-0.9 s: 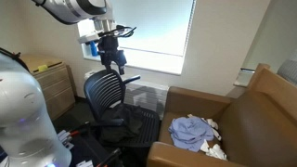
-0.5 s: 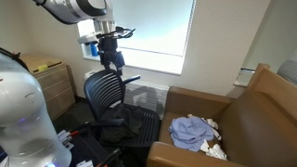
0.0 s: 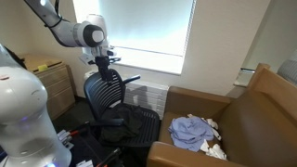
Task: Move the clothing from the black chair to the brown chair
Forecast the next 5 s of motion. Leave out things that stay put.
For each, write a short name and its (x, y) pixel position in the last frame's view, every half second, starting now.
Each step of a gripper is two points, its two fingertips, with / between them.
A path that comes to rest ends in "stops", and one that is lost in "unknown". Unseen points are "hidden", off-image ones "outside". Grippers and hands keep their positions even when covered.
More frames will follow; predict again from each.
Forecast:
gripper: (111, 86)/(105, 80) (113, 88)/(108, 83) (117, 97)/(114, 91) (121, 103)/(120, 98) (121, 104)/(121, 99) (125, 114)/(125, 109) (128, 115)/(129, 109) (133, 118)/(134, 112) (136, 122)/(138, 117) (138, 119)/(138, 118) (152, 110)/(152, 109)

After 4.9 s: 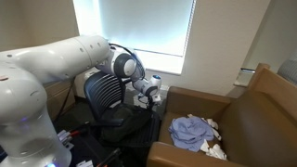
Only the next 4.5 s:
dark green garment: (125, 123) (144, 122) (163, 121) (175, 119) (184, 121) (191, 128) (191, 138) (191, 146) stops
gripper: (150, 111)/(150, 111) (167, 100)/(167, 100) (182, 94)/(183, 94) (195, 92)/(196, 92) (201, 96)/(201, 95) (242, 112)/(243, 112) (222, 137)/(223, 137) (191, 149)/(192, 149) (189, 156)/(190, 156) (182, 142)/(183, 141)

